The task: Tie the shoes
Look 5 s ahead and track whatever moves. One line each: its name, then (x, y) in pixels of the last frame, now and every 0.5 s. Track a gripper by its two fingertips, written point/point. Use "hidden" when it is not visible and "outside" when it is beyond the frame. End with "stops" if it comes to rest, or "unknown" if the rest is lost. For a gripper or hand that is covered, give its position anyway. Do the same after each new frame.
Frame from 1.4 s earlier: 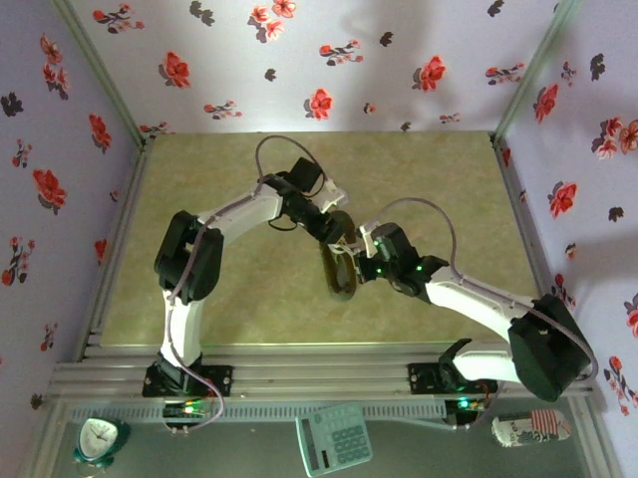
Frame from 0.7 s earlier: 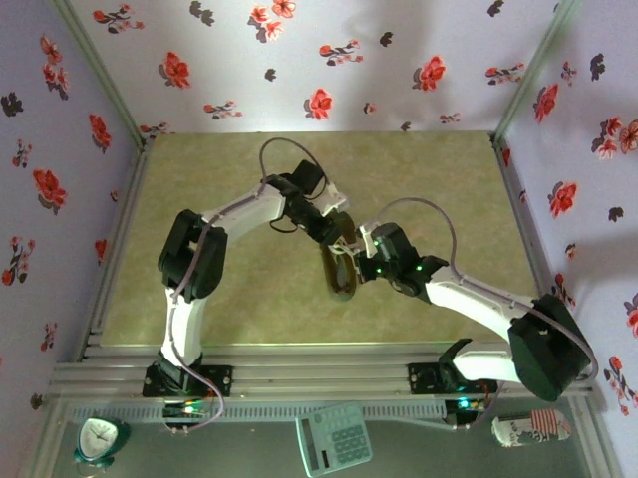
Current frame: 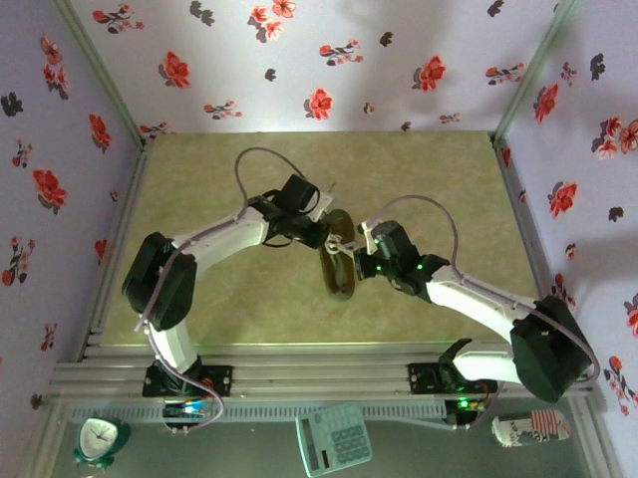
robot's left gripper: (324, 236)/(325, 236) (313, 247)/(314, 246) (310, 233)/(328, 234) (325, 210)/(339, 222) (328, 221)/(338, 232) (330, 223)/(340, 234) (330, 226)/(340, 237) (331, 234)/(337, 241) (334, 231)/(335, 233) (320, 236)/(321, 236) (312, 240)/(312, 240)
robot's right gripper: (357, 254)/(358, 254) (357, 252)/(357, 252) (353, 250)/(354, 250) (351, 246)/(352, 246) (350, 241)/(351, 240) (350, 242)/(350, 242) (350, 242)/(350, 242) (350, 242)/(350, 242) (350, 242)/(351, 242) (354, 243)/(354, 243) (353, 238)/(353, 238)

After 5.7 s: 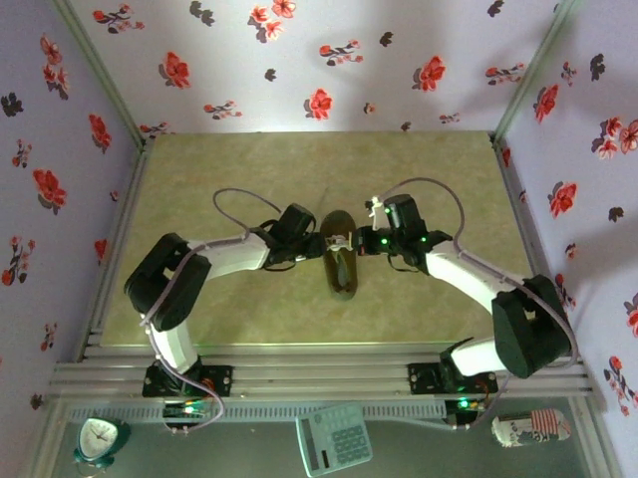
robot's left gripper: (307, 248)/(321, 245) (305, 232)/(326, 235) (320, 210)/(333, 220) (325, 227)/(335, 237) (330, 225)/(338, 235) (332, 232)/(338, 238) (334, 235)/(334, 235) (327, 223)/(327, 223) (306, 231)/(307, 232) (318, 241)/(320, 241) (307, 247)/(322, 249)

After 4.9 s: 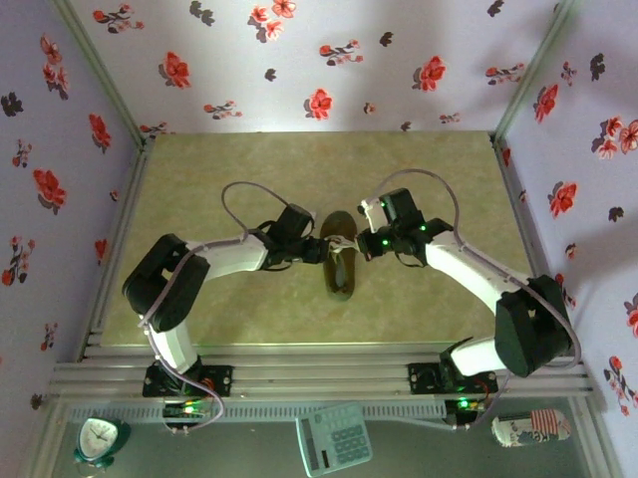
robot's left gripper: (310, 248)/(325, 250) (304, 232)/(316, 234) (323, 237)/(334, 244) (321, 240)/(329, 247) (325, 237)/(332, 243) (329, 241)/(331, 243) (328, 241)/(328, 242) (328, 255)/(328, 255) (327, 253)/(335, 260) (306, 217)/(327, 232) (309, 225)/(322, 247)
robot's right gripper: (359, 242)/(360, 242) (357, 244)/(358, 244) (362, 240)/(363, 240) (360, 239)/(360, 239) (358, 240)/(358, 240) (357, 240)/(358, 240) (357, 240)/(358, 240) (355, 236)/(356, 236) (355, 236)/(356, 236) (350, 234)/(351, 234) (351, 228)/(352, 228)

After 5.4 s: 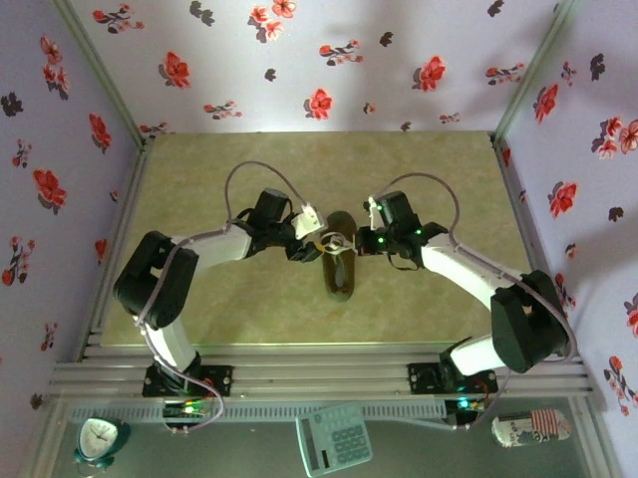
robot's left gripper: (316, 231)/(323, 248) (323, 231)/(328, 247) (325, 235)/(328, 248) (326, 240)/(326, 241) (324, 249)/(324, 250) (324, 257)/(324, 258) (326, 256)/(334, 267) (325, 250)/(337, 266) (319, 244)/(334, 251) (312, 222)/(325, 226) (316, 229)/(327, 233)

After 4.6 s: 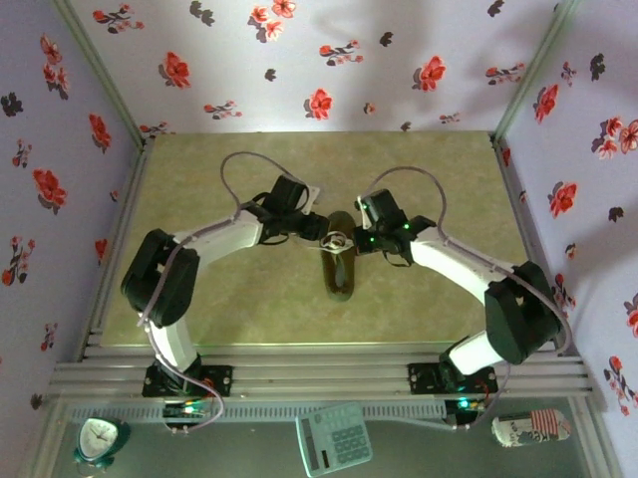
robot's left gripper: (313, 223)/(326, 227) (318, 231)/(328, 235) (323, 237)/(332, 241) (326, 234)/(327, 235) (318, 232)/(319, 232) (307, 252)/(308, 252) (313, 258)/(314, 258) (307, 257)/(319, 256) (302, 248)/(319, 246) (307, 242)/(319, 246) (324, 235)/(324, 236)
robot's right gripper: (359, 239)/(360, 239) (360, 237)/(360, 237) (360, 238)/(361, 238) (361, 238)/(361, 238) (361, 239)/(361, 239) (354, 238)/(355, 238) (338, 242)/(338, 242) stops

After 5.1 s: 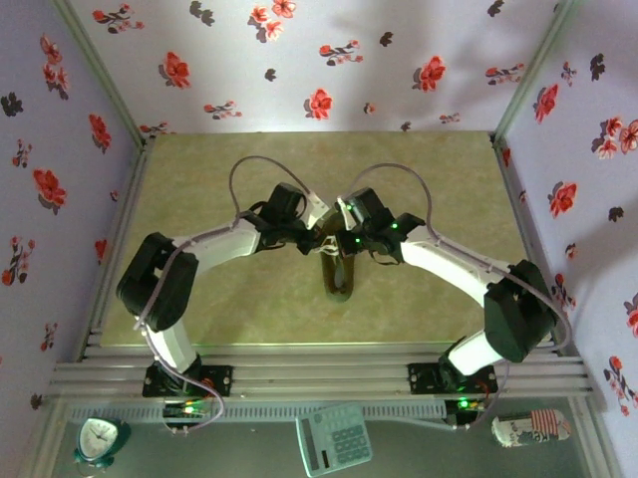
robot's left gripper: (325, 235)/(325, 236) (331, 238)/(331, 239) (330, 237)/(330, 238) (327, 244)/(327, 245) (326, 245)/(328, 247) (325, 245)/(329, 251) (325, 247)/(329, 253) (327, 249)/(328, 250) (324, 245)/(324, 246) (320, 232)/(321, 232) (314, 215)/(314, 215)
robot's right gripper: (340, 240)/(341, 240) (342, 241)/(342, 241) (342, 241)/(342, 241) (342, 241)/(342, 241) (341, 242)/(342, 242) (341, 242)/(342, 242) (341, 242)/(342, 242) (340, 242)/(341, 241) (341, 241)/(342, 241) (347, 242)/(347, 242) (359, 248)/(360, 248)

